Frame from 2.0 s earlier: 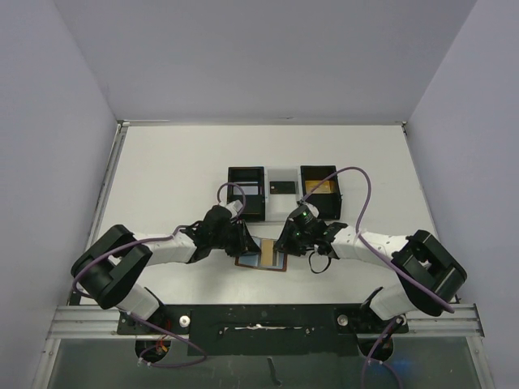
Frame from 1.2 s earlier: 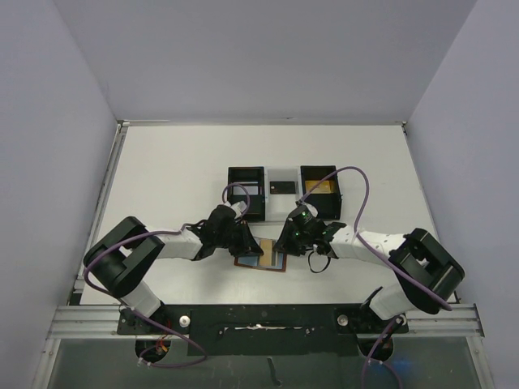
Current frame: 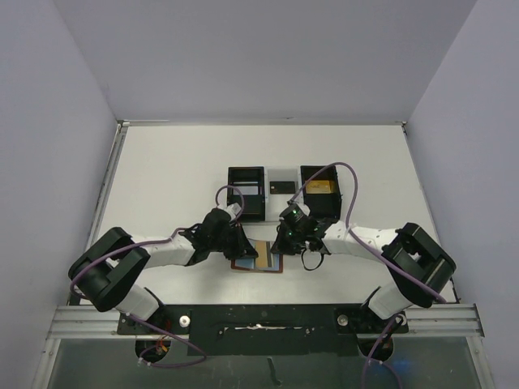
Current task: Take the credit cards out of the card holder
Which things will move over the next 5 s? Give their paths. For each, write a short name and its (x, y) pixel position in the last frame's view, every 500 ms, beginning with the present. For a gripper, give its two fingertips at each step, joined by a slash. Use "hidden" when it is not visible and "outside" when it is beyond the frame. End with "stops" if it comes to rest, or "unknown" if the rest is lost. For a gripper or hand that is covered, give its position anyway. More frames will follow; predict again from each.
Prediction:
robot's right gripper: (272, 251)/(272, 251) (272, 251)/(272, 251) (272, 251)/(272, 251) (272, 250)/(272, 250) (271, 251)/(271, 251) (272, 251)/(272, 251) (271, 252)/(271, 252) (272, 252)/(272, 252) (266, 251)/(270, 251) (261, 254)/(265, 256) (260, 255)/(264, 256)

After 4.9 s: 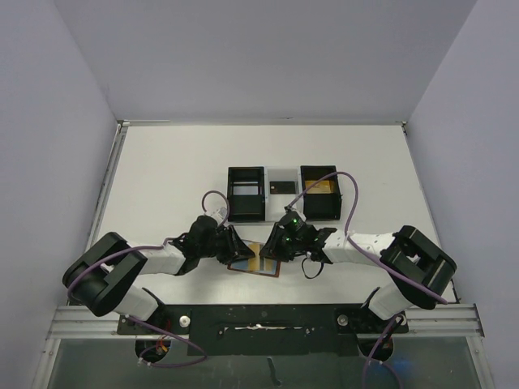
gold card with black stripe: (256, 257) (256, 257) (250, 255) (243, 249) (242, 238) (250, 232) (256, 231) (261, 231) (261, 232) (276, 223) (290, 216)
robot's left gripper: (251, 257)/(254, 255) (252, 258)/(253, 257) (246, 256)/(246, 256) (241, 247)/(241, 247) (238, 238)/(238, 238) (246, 232)/(246, 232) (252, 231)/(252, 231) (257, 231)/(257, 231) (258, 231)/(258, 231) (241, 229)/(249, 227) (209, 220)/(225, 218)
robot's right gripper: (260, 255)/(264, 256) (261, 255)/(264, 256) (261, 253)/(265, 255) (256, 231)/(272, 234) (277, 225)/(291, 228) (277, 221)/(288, 221) (267, 228)/(273, 228) (266, 229)/(267, 229) (266, 230)/(266, 230) (279, 223)/(279, 223) (290, 218)/(290, 218)

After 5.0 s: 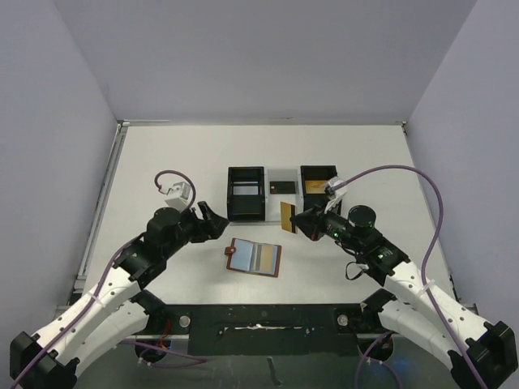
gold card with black stripe: (289, 217) (312, 196) (320, 186) (320, 186) (319, 187) hidden hidden hidden (319, 187) stops
robot's left gripper: (211, 222)/(228, 221) (187, 210)/(208, 210) (180, 210)/(201, 209) (181, 208)/(202, 208) (181, 208)/(202, 207) (180, 207)/(202, 207) (181, 208)/(202, 208) (186, 210)/(208, 211) (209, 233)/(224, 231) (228, 255)/(238, 254) (231, 260)/(236, 259)
robot's right gripper: (291, 217)/(291, 217) (316, 200)/(316, 200) (326, 177)/(326, 177) (320, 182)/(320, 182) (316, 180)/(316, 180) (315, 184)/(316, 183) (315, 192)/(317, 184) (316, 164)/(327, 151) (300, 182)/(318, 179) (272, 234)/(284, 239) (269, 247)/(278, 251)

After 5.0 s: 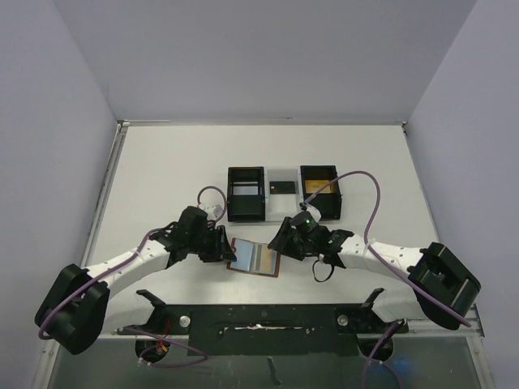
robot's right gripper: (269, 246)/(278, 251) (263, 247)/(271, 251) (265, 251)/(271, 253) (265, 251)/(269, 253) (262, 251)/(267, 253) (264, 252)/(270, 254) stops

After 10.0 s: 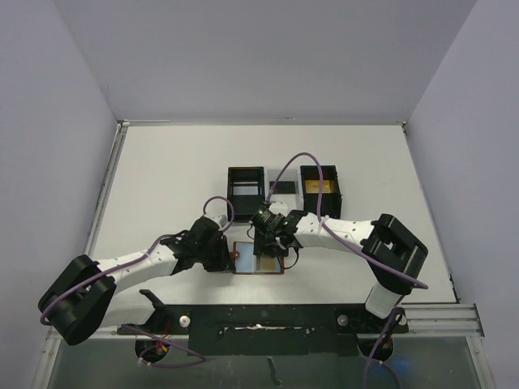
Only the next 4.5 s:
robot's left gripper: (235, 269)/(235, 269) (236, 270)/(236, 270) (236, 270)/(236, 270) (234, 266)/(237, 266) (232, 264)/(239, 263) (234, 257)/(242, 257) (225, 249)/(234, 248) (230, 248)/(239, 248) (229, 253)/(240, 254) (225, 243)/(236, 244)
robot's right gripper: (257, 254)/(269, 255) (252, 248)/(264, 250) (239, 247)/(250, 248) (235, 249)/(245, 250) (248, 245)/(257, 247) (257, 253)/(266, 254) stops

